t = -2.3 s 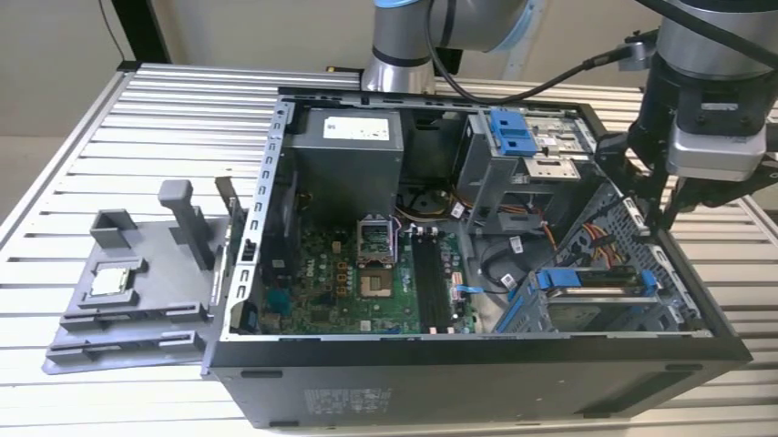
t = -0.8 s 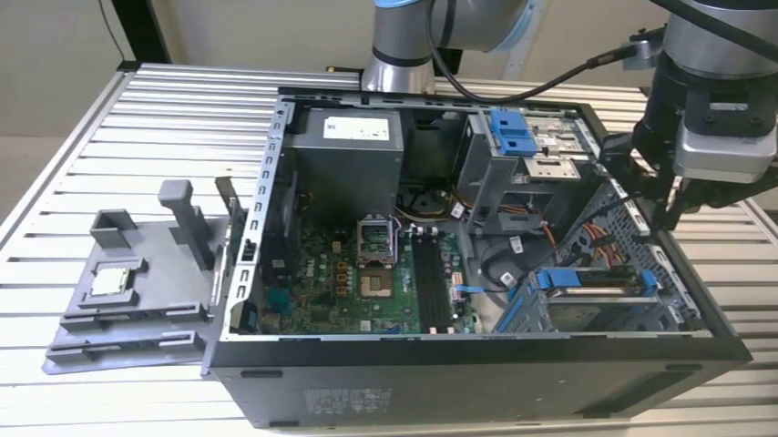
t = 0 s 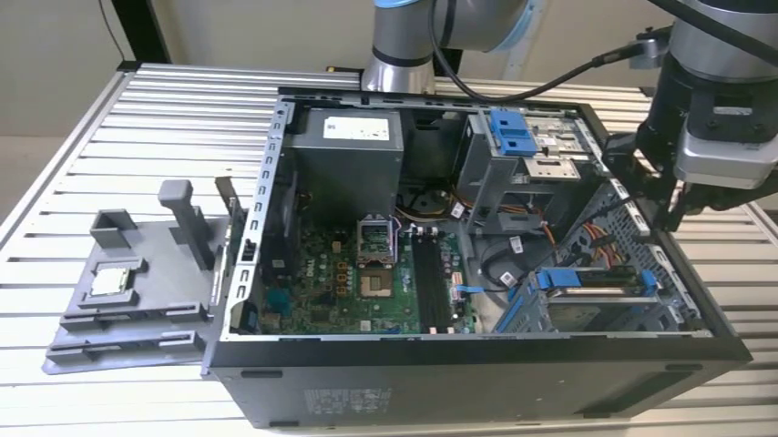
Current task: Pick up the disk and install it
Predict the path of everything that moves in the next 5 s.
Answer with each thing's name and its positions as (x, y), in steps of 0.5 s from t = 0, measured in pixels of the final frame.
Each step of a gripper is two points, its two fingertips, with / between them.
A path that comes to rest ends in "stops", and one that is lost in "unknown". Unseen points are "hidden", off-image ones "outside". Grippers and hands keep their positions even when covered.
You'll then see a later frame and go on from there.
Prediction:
gripper: (672, 219)/(672, 219) (675, 226)/(675, 226) (658, 230)/(658, 230) (649, 233)/(649, 233) (644, 236)/(644, 236) (645, 238)/(645, 238) (644, 240)/(644, 240) (644, 243)/(644, 243) (647, 249)/(647, 249) (639, 241)/(639, 241) (635, 236)/(635, 236)

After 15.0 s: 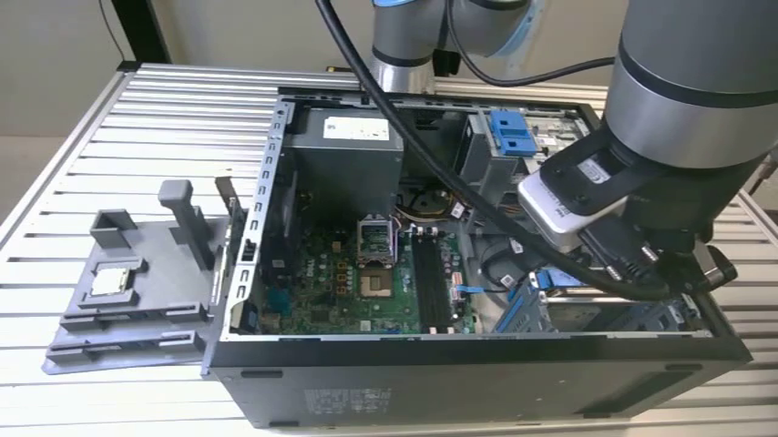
gripper: (623, 262)/(623, 262) (615, 262)/(615, 262) (610, 249)/(610, 249) (612, 252)/(612, 252) (613, 257)/(613, 257) (614, 262)/(614, 262) (614, 262)/(614, 262) (614, 263)/(614, 263) (611, 263)/(611, 263) stops

